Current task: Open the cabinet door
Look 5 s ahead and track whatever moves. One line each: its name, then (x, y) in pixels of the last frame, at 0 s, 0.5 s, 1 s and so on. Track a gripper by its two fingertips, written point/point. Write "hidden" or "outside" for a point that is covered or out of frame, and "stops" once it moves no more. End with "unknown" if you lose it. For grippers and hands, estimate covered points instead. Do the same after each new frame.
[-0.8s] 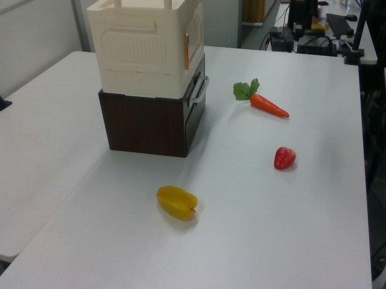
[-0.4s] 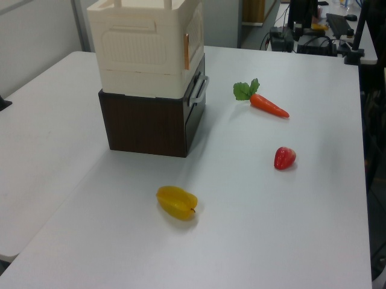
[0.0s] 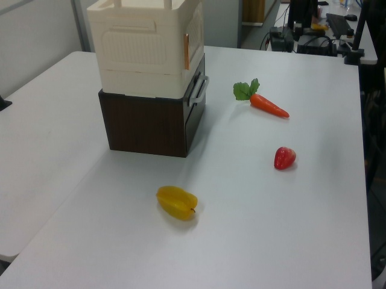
cream cabinet door: (192, 37) (192, 37) (192, 37) (192, 37) (192, 37) (194, 37) (207, 38) (225, 34) (235, 31) (238, 29) (239, 28)
gripper: (306, 28)/(298, 36) (289, 32)/(282, 41) (237, 47)/(232, 57) (199, 49)/(194, 58) (187, 58)/(186, 59) (189, 58)/(188, 60) (216, 57)/(215, 59) (261, 52)/(260, 55) (287, 40)/(282, 49) (303, 29)/(297, 37) (303, 35)/(297, 44)

